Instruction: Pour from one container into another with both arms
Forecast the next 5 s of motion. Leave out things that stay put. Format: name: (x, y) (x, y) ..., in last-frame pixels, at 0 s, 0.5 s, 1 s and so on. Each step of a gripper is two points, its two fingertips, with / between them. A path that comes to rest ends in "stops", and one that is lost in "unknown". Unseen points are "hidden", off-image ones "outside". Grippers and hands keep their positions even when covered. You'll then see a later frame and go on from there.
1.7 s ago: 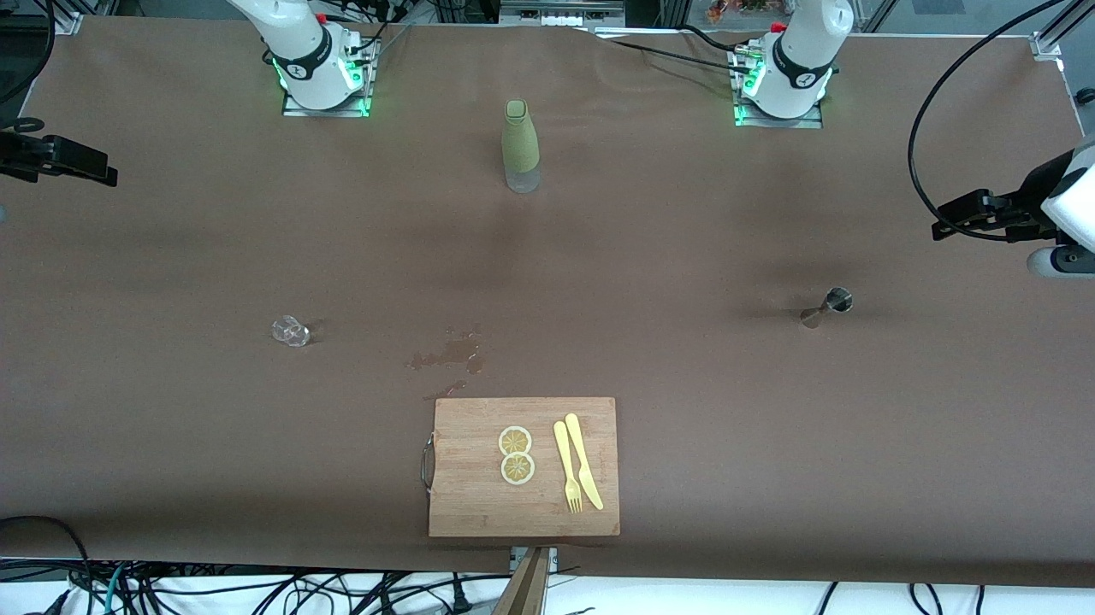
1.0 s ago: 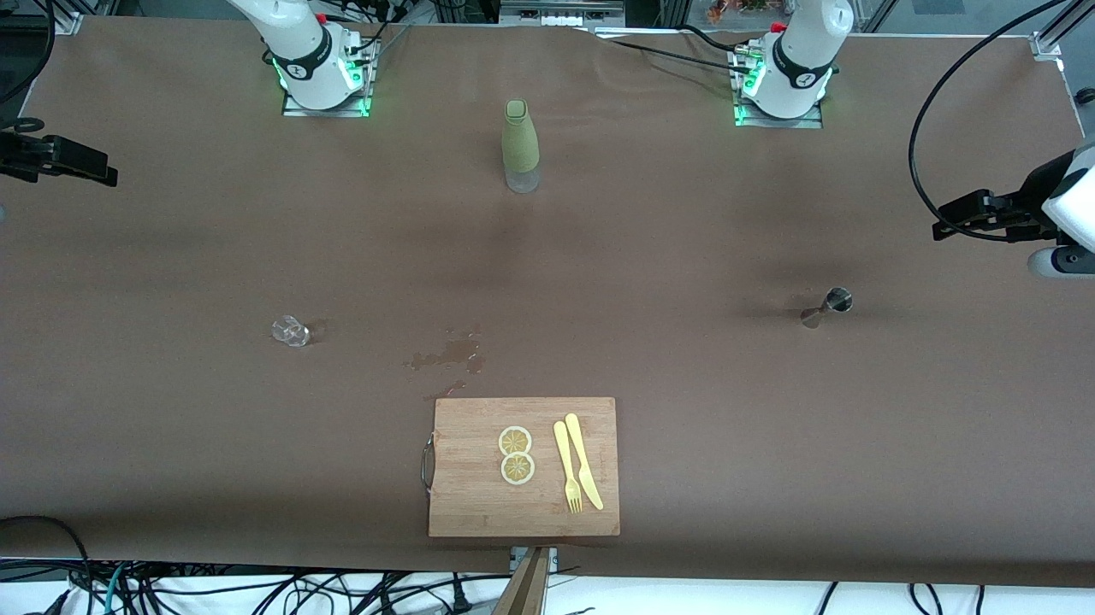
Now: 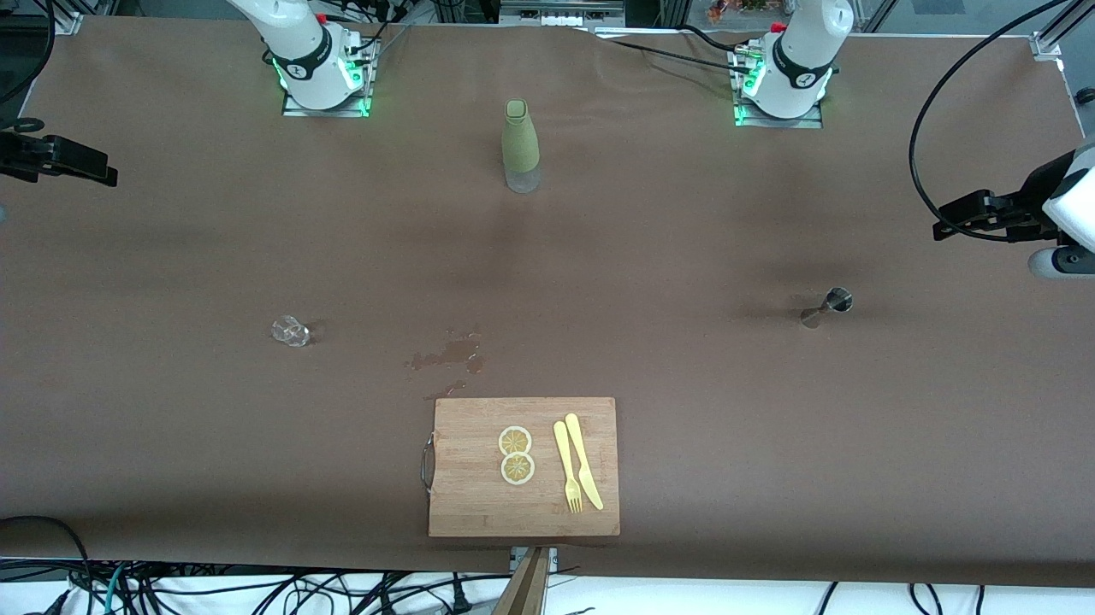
robot's left gripper: (942, 227)/(1012, 228) (942, 227)/(1012, 228) (942, 227)/(1012, 228) (982, 221)/(1051, 231) (1013, 222)/(1071, 251) (1002, 249)/(1034, 292) (955, 276)/(965, 323) (911, 297)/(918, 344) (867, 298)/(870, 343) (848, 290)/(847, 333) (831, 288)/(828, 328)
robot's right gripper: (38, 175)/(111, 178) (38, 175)/(111, 178) (39, 180)/(111, 183) (43, 192)/(112, 197) (69, 213)/(134, 213) (80, 243)/(137, 220) (119, 293)/(154, 251) (182, 319)/(196, 274) (228, 331)/(237, 286) (252, 353)/(263, 309) (260, 363)/(274, 319)

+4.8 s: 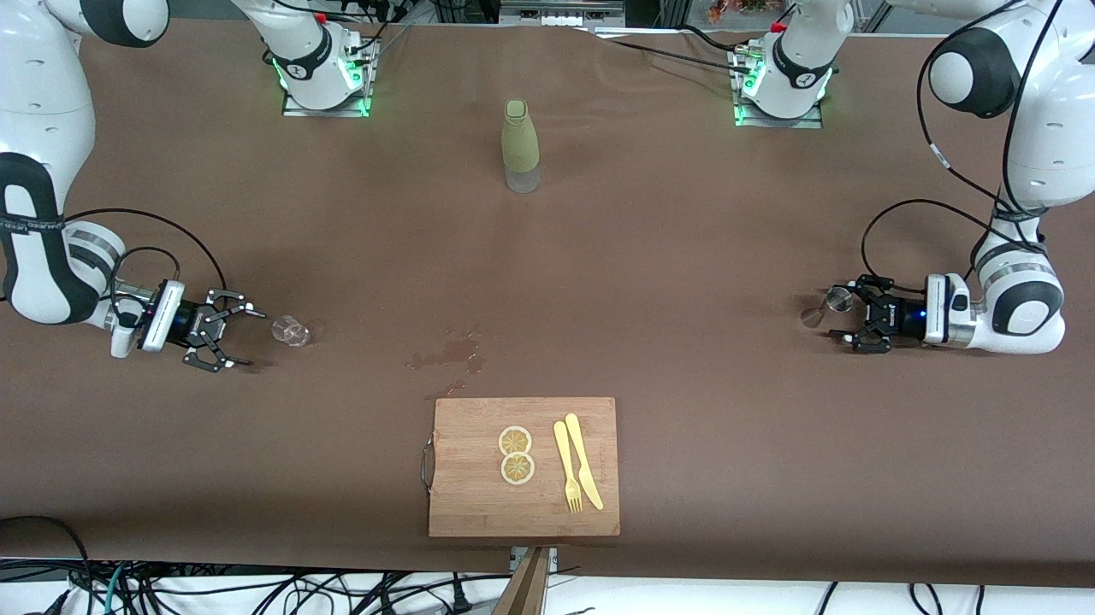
small clear glass: (291, 331) (291, 331) (291, 331) (291, 331) (292, 332) (293, 333) (294, 333) (297, 343) (305, 363) (328, 377) (367, 373)
metal jigger: (826, 307) (826, 307) (826, 307) (826, 307) (827, 307) (828, 307) (829, 308) (822, 320) (742, 340) (636, 355) (559, 352)
robot's left gripper: (836, 288)/(833, 329) (827, 289)/(824, 323) (818, 293)/(816, 317) (818, 294)/(816, 317) (819, 294)/(817, 317) (817, 301)/(817, 310) (820, 303)/(819, 312) (832, 314)/(831, 324) (731, 340)/(729, 351) (623, 355)/(623, 366) (553, 353)/(555, 364)
robot's right gripper: (253, 362)/(267, 319) (271, 357)/(283, 314) (283, 357)/(294, 314) (297, 361)/(308, 317) (308, 359)/(319, 316) (319, 351)/(325, 327) (322, 350)/(327, 332) (326, 352)/(328, 343) (336, 374)/(338, 364) (360, 384)/(362, 375) (406, 379)/(407, 369)

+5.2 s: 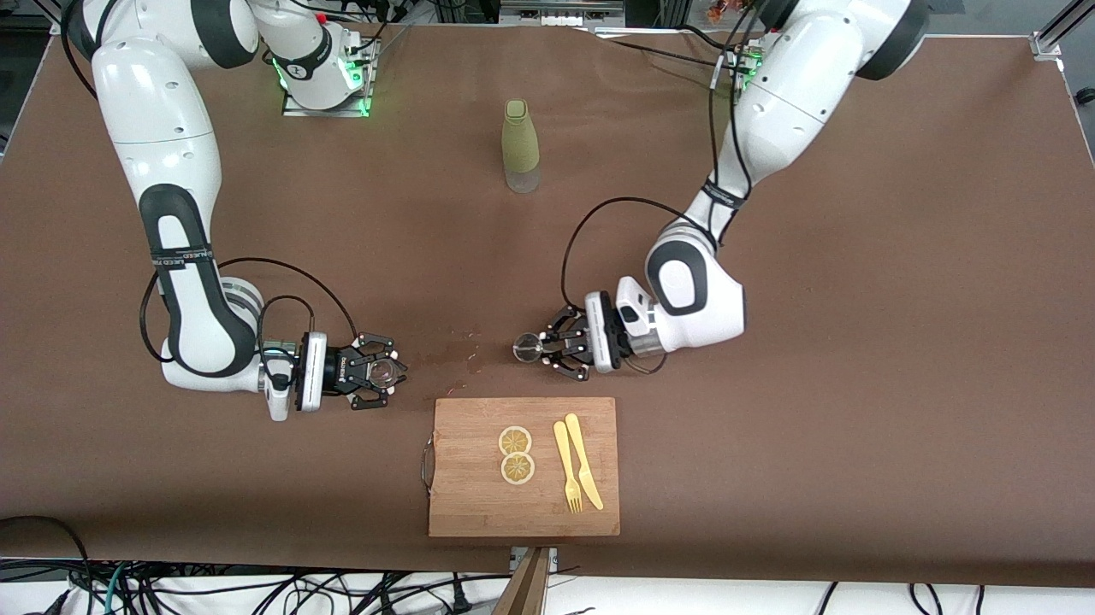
small clear glass: (383, 371) (383, 371) (395, 370) (407, 368) (414, 367) (417, 367) (425, 362) stops
metal jigger: (527, 350) (497, 355) (477, 358) (466, 361) (460, 363) stops
robot's left gripper: (530, 346)/(531, 357) (502, 351)/(505, 361) (483, 352)/(487, 362) (474, 356)/(477, 365) (467, 356)/(471, 365) stops
robot's right gripper: (413, 378)/(414, 368) (410, 376)/(411, 365) (420, 373)/(421, 363) (430, 372)/(431, 362) (438, 369)/(439, 359) (434, 369)/(435, 359) (438, 364)/(440, 354) stops

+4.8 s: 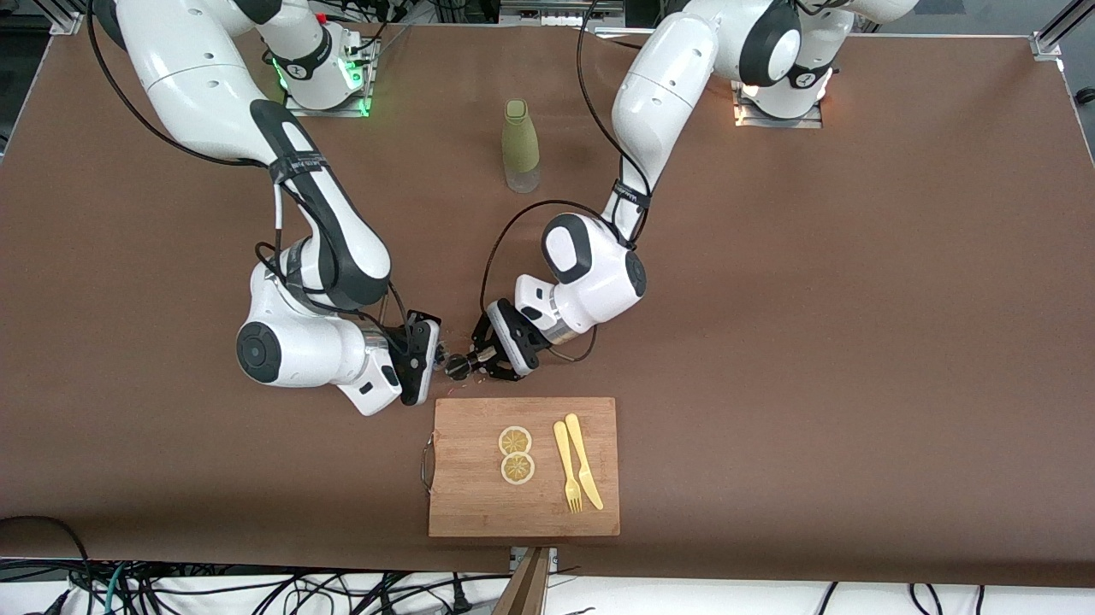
small clear glass: (436, 355) (425, 361) (403, 366) (363, 372) (317, 361) (300, 348) (295, 335) (290, 321) stops
metal jigger: (457, 366) (458, 368) (474, 378) (518, 403) (578, 387) (642, 366) (706, 343) (771, 319) (784, 315) stops
robot's left gripper: (465, 359)/(470, 368) (465, 362)/(470, 371) (474, 373)/(479, 383) (521, 398)/(524, 409) (571, 389)/(571, 401) (652, 355)/(650, 366) (734, 318)/(730, 327) (772, 308)/(769, 317) (778, 309)/(775, 317) (788, 301)/(777, 328) (838, 313)/(825, 352)
robot's right gripper: (441, 357)/(443, 347) (440, 360)/(442, 350) (421, 374)/(422, 364) (389, 376)/(390, 366) (339, 367)/(339, 357) (327, 348)/(328, 339) (320, 333)/(321, 324) (317, 330)/(318, 321) (320, 332)/(323, 321) (310, 344)/(318, 310) (271, 342)/(283, 300)

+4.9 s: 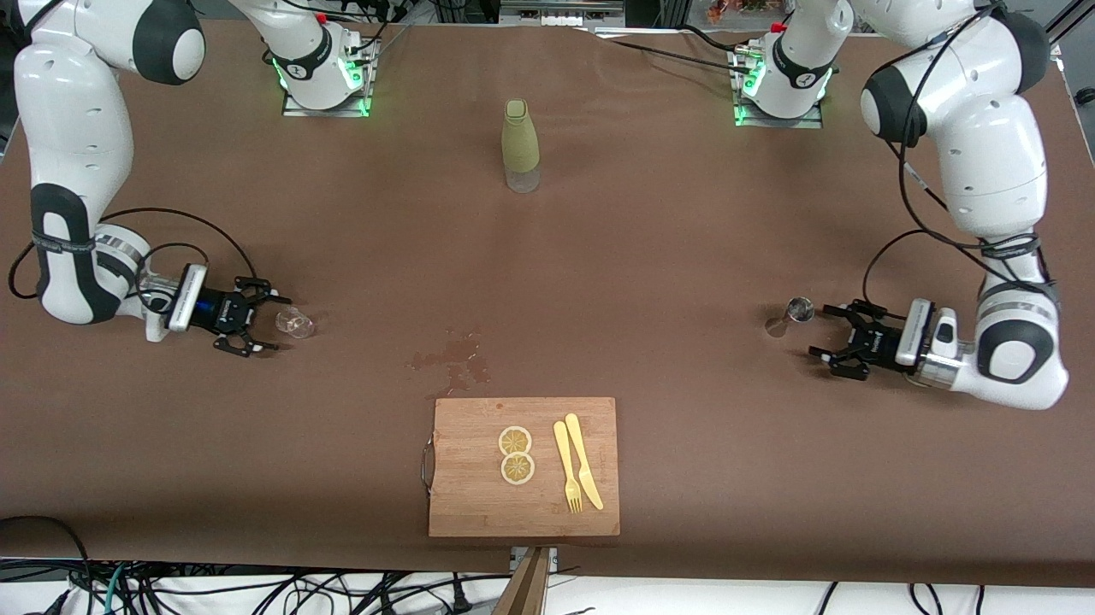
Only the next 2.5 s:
robot's left gripper: (827, 308)/(814, 347) (890, 319)/(878, 362) (998, 285)/(999, 343) (1036, 243)/(1074, 300) (1013, 213)/(1074, 252) (981, 196)/(1054, 211)
robot's right gripper: (280, 346)/(292, 303) (226, 336)/(237, 292) (156, 355)/(166, 305) (125, 348)/(149, 309) (127, 289)/(178, 274) (65, 217)/(129, 216)

